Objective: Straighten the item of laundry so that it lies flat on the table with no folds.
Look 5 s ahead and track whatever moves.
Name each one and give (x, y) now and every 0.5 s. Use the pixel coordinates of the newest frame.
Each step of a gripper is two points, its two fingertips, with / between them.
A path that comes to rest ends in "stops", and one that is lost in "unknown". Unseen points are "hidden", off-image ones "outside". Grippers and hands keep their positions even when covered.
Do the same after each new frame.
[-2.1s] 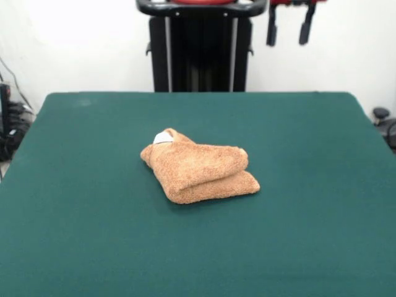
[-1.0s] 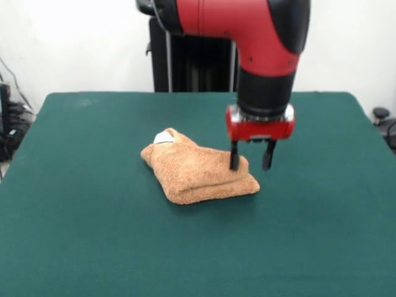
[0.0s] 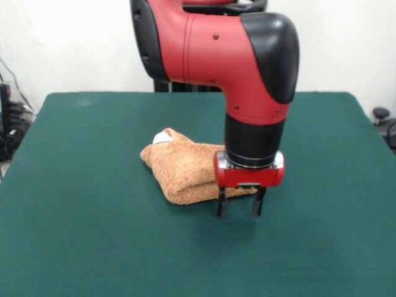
gripper: (251, 216)/(227, 216) (249, 221)/(225, 221) (251, 233)/(226, 232) (250, 233)/(225, 233) (250, 233)/(225, 233) (250, 232)/(225, 232) (248, 222)/(223, 222) (244, 194)/(218, 193) (254, 179)/(226, 178) (254, 181)/(226, 179) (248, 177)/(221, 175)

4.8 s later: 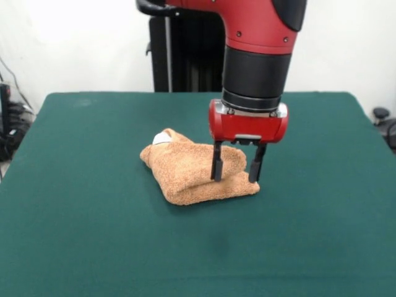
orange towel: (196, 171) (196, 171) (196, 171) (196, 171) (196, 172) (196, 172) (195, 171) (195, 171) (192, 171) (186, 170) (186, 170)
gripper: (251, 181)/(223, 180) (248, 171)/(222, 170) (245, 167)/(220, 165) (242, 176)/(218, 174) (241, 183)/(218, 181) (241, 183)/(218, 182) (242, 179)/(219, 178) (229, 178)/(229, 178) (224, 173)/(224, 173) (163, 141)/(163, 141) (119, 124)/(119, 124)

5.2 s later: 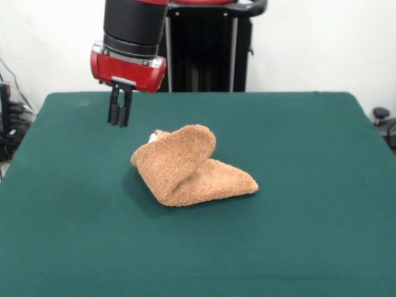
orange towel: (186, 170) (186, 170) (186, 170) (186, 170) (186, 170) (186, 170) (186, 170) (186, 170) (178, 173) (163, 178) (154, 187)
gripper: (119, 124)/(119, 124) (121, 122)/(121, 122) (148, 95)/(148, 95) (201, 94)/(201, 94) (227, 110)/(227, 110) (221, 143)/(221, 143) (222, 162)/(222, 162) (219, 166)/(219, 166) (208, 157)/(208, 157) (207, 143)/(207, 143) (217, 145)/(217, 145)

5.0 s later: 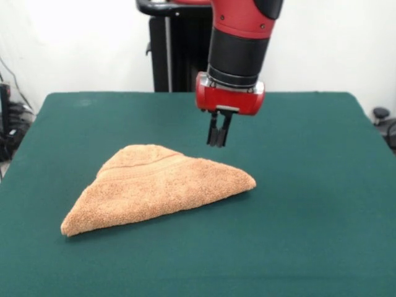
gripper: (217, 144)/(217, 144) (216, 152)/(216, 152) (188, 147)/(188, 147) (163, 140)/(163, 140) (165, 144)/(165, 144) (162, 155)/(162, 155) (160, 155)/(160, 155) (173, 153)/(173, 153) (178, 152)/(178, 152) (180, 145)/(180, 145) (175, 140)/(175, 140)

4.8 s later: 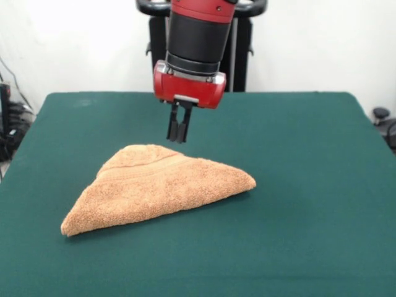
gripper: (178, 141)/(178, 141) (172, 141)/(172, 141) (175, 154)/(175, 154) (178, 162)/(178, 162) (179, 155)/(179, 155) (187, 137)/(187, 137) (188, 138)/(188, 138) (188, 144)/(188, 144) (182, 147)/(182, 147) (176, 147)/(176, 147) (177, 146)/(177, 146)

